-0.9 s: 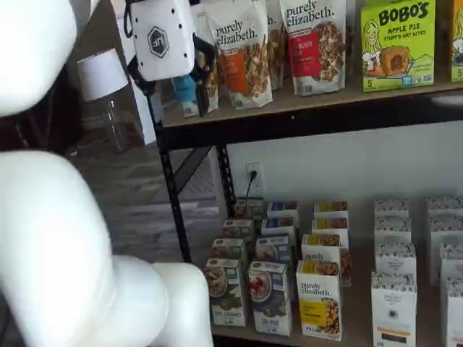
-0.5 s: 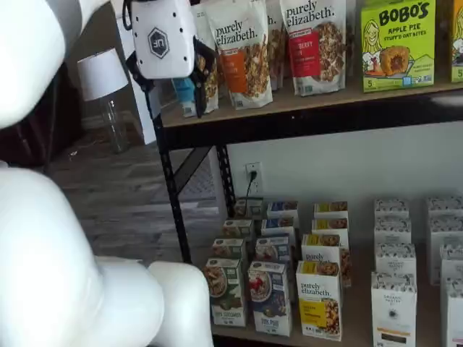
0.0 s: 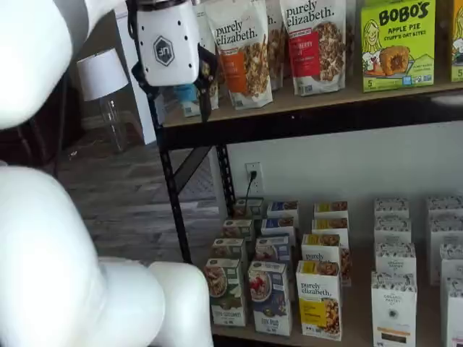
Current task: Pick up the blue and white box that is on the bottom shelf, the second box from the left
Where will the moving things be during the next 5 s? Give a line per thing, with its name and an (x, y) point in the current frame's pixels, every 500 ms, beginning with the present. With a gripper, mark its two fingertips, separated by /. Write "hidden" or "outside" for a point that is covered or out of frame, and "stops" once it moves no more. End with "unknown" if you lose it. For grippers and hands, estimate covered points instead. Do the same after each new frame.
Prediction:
gripper: (161, 117)/(203, 115) (173, 136)/(212, 134) (185, 158)/(222, 156) (194, 181)/(229, 180) (200, 203)/(234, 203) (204, 217)/(237, 218) (208, 232)/(240, 233) (213, 244)/(243, 246) (215, 254)/(244, 257) (220, 262)/(249, 263) (225, 265)/(253, 266)

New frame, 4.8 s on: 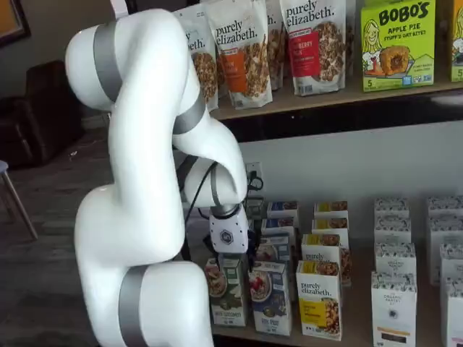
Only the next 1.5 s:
gripper: (223, 265)/(251, 265) (228, 267)/(256, 267) (233, 268)/(260, 268) (240, 267)/(266, 266)

